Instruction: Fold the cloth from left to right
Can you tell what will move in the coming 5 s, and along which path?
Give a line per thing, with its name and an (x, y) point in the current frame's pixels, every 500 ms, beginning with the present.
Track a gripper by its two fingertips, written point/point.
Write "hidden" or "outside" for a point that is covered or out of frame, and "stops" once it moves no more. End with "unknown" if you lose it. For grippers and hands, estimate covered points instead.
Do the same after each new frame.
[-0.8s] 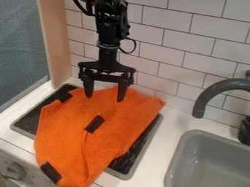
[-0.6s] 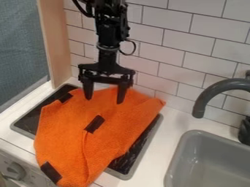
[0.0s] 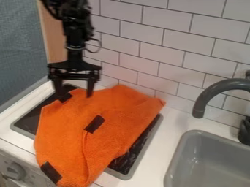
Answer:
orange cloth: (91, 130) (91, 130) (91, 130) (91, 130) (90, 129) (90, 129) (89, 128) (94, 132) (98, 136) (100, 139) (100, 139)
black robot gripper: (60, 96)/(89, 97) (51, 98)/(77, 99) (50, 101)/(72, 101) (52, 103)/(67, 104) (54, 103)/(64, 105) (54, 101)/(62, 103) (54, 100)/(60, 102) (76, 105)/(83, 108) (99, 110)/(105, 114) (105, 116)/(115, 121) (99, 121)/(124, 127)

